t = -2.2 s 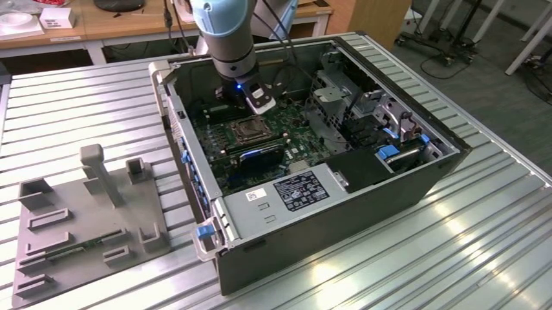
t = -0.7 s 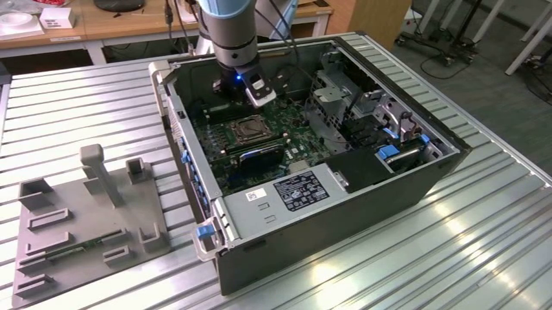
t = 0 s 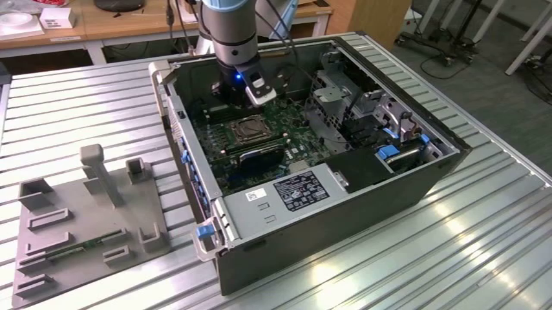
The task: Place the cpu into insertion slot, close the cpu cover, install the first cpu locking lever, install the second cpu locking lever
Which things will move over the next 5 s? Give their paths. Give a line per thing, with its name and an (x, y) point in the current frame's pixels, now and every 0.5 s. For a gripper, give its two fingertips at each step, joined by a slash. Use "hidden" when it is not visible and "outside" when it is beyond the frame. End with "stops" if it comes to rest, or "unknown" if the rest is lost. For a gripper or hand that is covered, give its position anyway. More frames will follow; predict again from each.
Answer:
gripper: (247, 114)/(247, 115) (245, 119)/(245, 119) (244, 120)/(244, 120) (242, 121)/(242, 121) (239, 123)/(239, 123) (239, 123)/(239, 123) (238, 124)/(238, 124) (238, 124)/(238, 124) (240, 124)/(240, 124) (246, 122)/(245, 122) (249, 122)/(249, 122)

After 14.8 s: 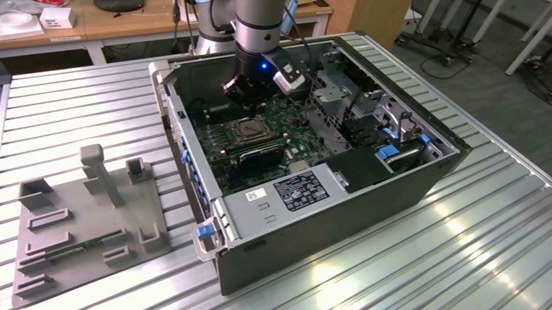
gripper: (252, 116)/(252, 116) (253, 117)/(253, 118) (255, 120)/(254, 120) (257, 123)/(256, 123) (258, 125)/(258, 125) (259, 126)/(258, 126) (259, 127)/(259, 127) (258, 127)/(258, 127) (256, 128)/(255, 128) (252, 129)/(252, 129) (249, 130)/(249, 130)

